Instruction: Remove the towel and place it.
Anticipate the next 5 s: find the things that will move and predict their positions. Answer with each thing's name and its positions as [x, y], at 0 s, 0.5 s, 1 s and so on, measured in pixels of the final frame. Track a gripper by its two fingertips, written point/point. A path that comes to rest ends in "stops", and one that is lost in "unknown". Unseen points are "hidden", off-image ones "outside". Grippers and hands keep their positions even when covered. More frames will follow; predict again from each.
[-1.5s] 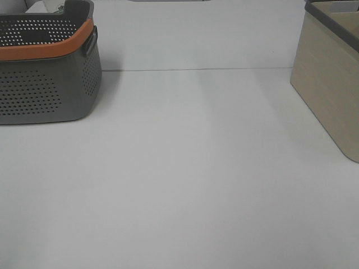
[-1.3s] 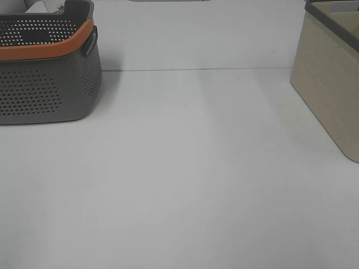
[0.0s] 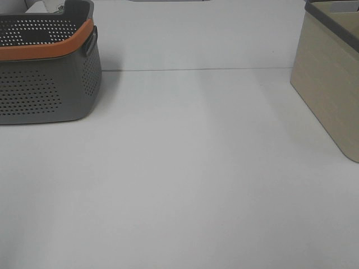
left gripper: outside outside outside outside outside outside [24, 24]/[20, 29] [29, 27]/[10, 27] [28, 33]/[1, 28] [31, 47]/[5, 42] [22, 57]/[15, 57]

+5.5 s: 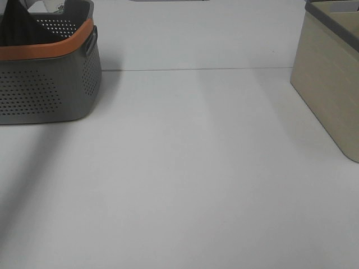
dark grey towel: [25, 40] [23, 30] [24, 23] [52, 16] [99, 24] [139, 43] [157, 59] [166, 59] [158, 66] [154, 69] [151, 69]
right gripper: outside outside outside outside outside outside outside outside [267, 98]/[268, 111] [241, 101]/[242, 113] [206, 107]/[207, 116]

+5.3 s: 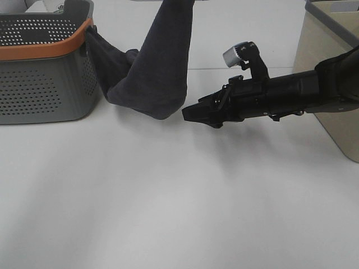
dark grey towel: [149, 69] [150, 69] [151, 69] [165, 69] [213, 60] [220, 54] [223, 58] [209, 49] [203, 53] [213, 75] [219, 94]
right gripper: [183, 110]/[184, 118] [174, 109]/[175, 117] [165, 107]/[166, 115] [193, 100]/[196, 106] [256, 64]/[259, 70] [303, 40]/[306, 46] outside outside outside outside [289, 98]/[288, 106]

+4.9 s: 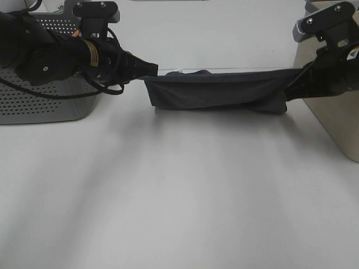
dark grey towel: [220, 91] [218, 101] [213, 111] [211, 123] stops
left gripper: [158, 67]/[156, 75] [153, 105]/[151, 113] [145, 120]/[145, 129] [134, 103]/[141, 120] [133, 68]/[137, 82] [123, 0]/[118, 3] outside outside outside outside outside
right gripper: [287, 87]/[287, 95] [292, 127]/[291, 135] [285, 143]/[286, 152] [290, 157]/[297, 178] [305, 114]/[313, 138] [324, 26]/[328, 44] outside outside outside outside outside

